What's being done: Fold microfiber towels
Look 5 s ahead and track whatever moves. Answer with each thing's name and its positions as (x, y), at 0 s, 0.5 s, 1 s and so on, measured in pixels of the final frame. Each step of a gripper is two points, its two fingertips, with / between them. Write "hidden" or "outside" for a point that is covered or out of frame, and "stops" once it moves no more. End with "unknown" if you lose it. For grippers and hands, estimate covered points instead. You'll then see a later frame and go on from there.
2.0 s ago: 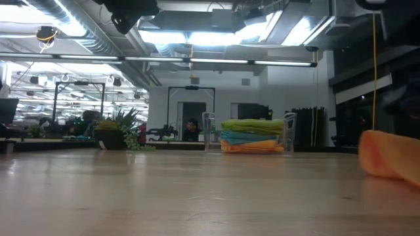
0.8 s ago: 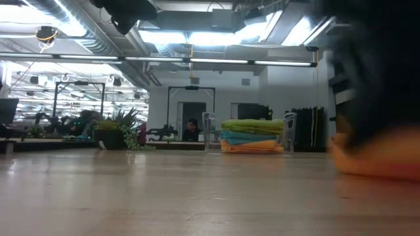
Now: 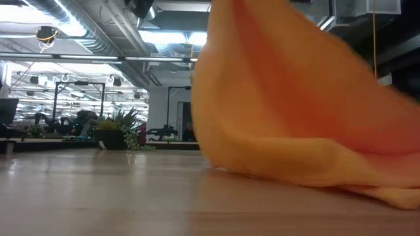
orange microfiber towel: (289, 115) (289, 112) (258, 110) (239, 103) (240, 98) (239, 98) (238, 97) (237, 96) (232, 95) (215, 83) (202, 78)
robot's left gripper: outside outside (219, 21)/(211, 1) (186, 31)/(168, 12) (194, 28)/(179, 10) (187, 77)/(170, 62) (180, 57)/(163, 40) (174, 74)/(158, 62) (163, 83)/(162, 82) outside outside

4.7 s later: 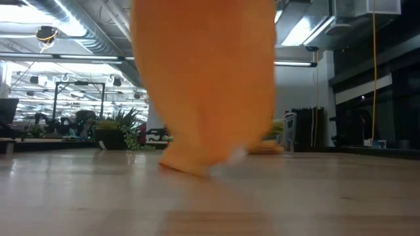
orange microfiber towel: (205, 75) (200, 79) (190, 92) (172, 118) (161, 135) (160, 140) (160, 147) (160, 155) (161, 159) stops
robot's left gripper: outside outside outside (108, 61)/(108, 61) (103, 93)/(103, 93) (87, 105)/(87, 105) (42, 144)/(39, 144) (54, 85)/(5, 54) (25, 88)/outside (76, 108)/(54, 104) (66, 82)/(47, 80)
robot's right gripper: outside outside outside (205, 67)/(205, 67) (216, 100)/(216, 100) (241, 123)/(241, 123) (256, 135)/(255, 133) (297, 123)/(285, 118) (285, 106)/(276, 98) (230, 119)/(234, 116) (188, 122)/(199, 124)

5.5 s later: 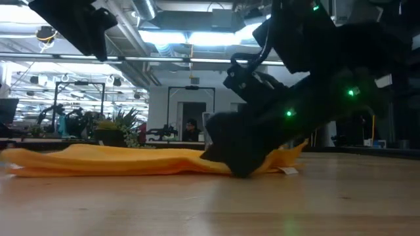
orange microfiber towel: (155, 161) (161, 161) (164, 161) (167, 161) (167, 161) (167, 161) (137, 167) (95, 173) (102, 170) (105, 169) (102, 170)
robot's left gripper: (103, 60)/(90, 55) (114, 69)/(98, 57) (116, 145)/(97, 145) (107, 172)/(89, 175) (139, 134)/(122, 135) (135, 87)/(122, 94) (107, 56)/(99, 63) (98, 56)/(89, 64) (92, 53)/(81, 60) (92, 50)/(81, 57) (93, 50)/(83, 57)
robot's right gripper: (203, 165)/(213, 159) (213, 99)/(224, 96) (217, 154)/(228, 149) (232, 158)/(241, 151) (212, 114)/(220, 110) (185, 118)/(199, 123) (144, 158)/(163, 159) (76, 196)/(80, 186) (116, 89)/(113, 98) (121, 116)/(139, 121) (114, 171)/(132, 168)

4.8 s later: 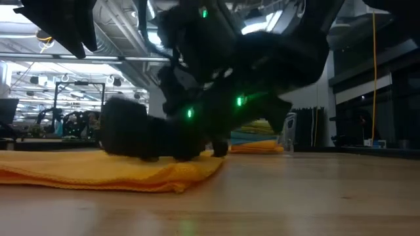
orange microfiber towel: (105, 169) (110, 169) (111, 170) (110, 170) (110, 170) (110, 170) (111, 171) (111, 171) (114, 171) (120, 164) (121, 132)
robot's left gripper: (93, 50)/(82, 57) (93, 51)/(83, 57) (96, 51)/(87, 56) (97, 39)/(80, 21) outside outside outside outside outside outside outside
robot's right gripper: (134, 154)/(152, 155) (109, 159)/(124, 154) (145, 77)/(155, 81) (180, 82)/(185, 87) (223, 84)/(214, 94) (229, 135)/(207, 131) (226, 213)/(207, 183) (239, 221)/(223, 194) (235, 210)/(231, 204) (234, 208)/(234, 207) (240, 116)/(239, 116)

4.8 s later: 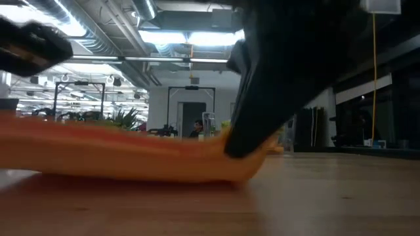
orange microfiber towel: (121, 152) (121, 93) (125, 136) (121, 144) (118, 152) (115, 158) (115, 158) (115, 158) (90, 163) (159, 163) (178, 164)
robot's left gripper: outside outside (68, 90)/(68, 90) (83, 130)/(81, 131) (95, 116)/(81, 125) (73, 58)/(62, 62) (66, 55)/(59, 50) (75, 66)/(71, 63) (77, 65)/(73, 62) (80, 62)/(76, 58) (97, 44)/(94, 35)
robot's right gripper: (239, 165)/(239, 165) (220, 39)/(220, 39) (198, 101)/(198, 101) (197, 145)/(198, 141) (202, 135)/(203, 126) (237, 96)/(237, 91) (171, 104)/(180, 107) (118, 125)/(132, 127) (50, 194)/(60, 190) (163, 126)/(158, 134) outside

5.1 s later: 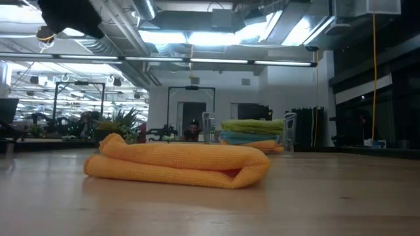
orange microfiber towel: (178, 164) (178, 164) (178, 164) (178, 164) (251, 170) (308, 170) stops
robot's left gripper: (103, 37)/(100, 25) (122, 134)/(125, 131) (197, 151)/(207, 148) (151, 125)/(158, 122) (174, 181)/(194, 174) (245, 132)/(268, 108) (293, 76)/(305, 36) (342, 33)/outside (340, 39)/outside outside (271, 52)/(292, 26)
robot's right gripper: outside (363, 30)/(348, 39) (407, 72)/(387, 76) outside outside/(413, 71) outside/(413, 72) outside outside/(398, 84) outside/(380, 85) outside/(387, 81) outside/(366, 114)

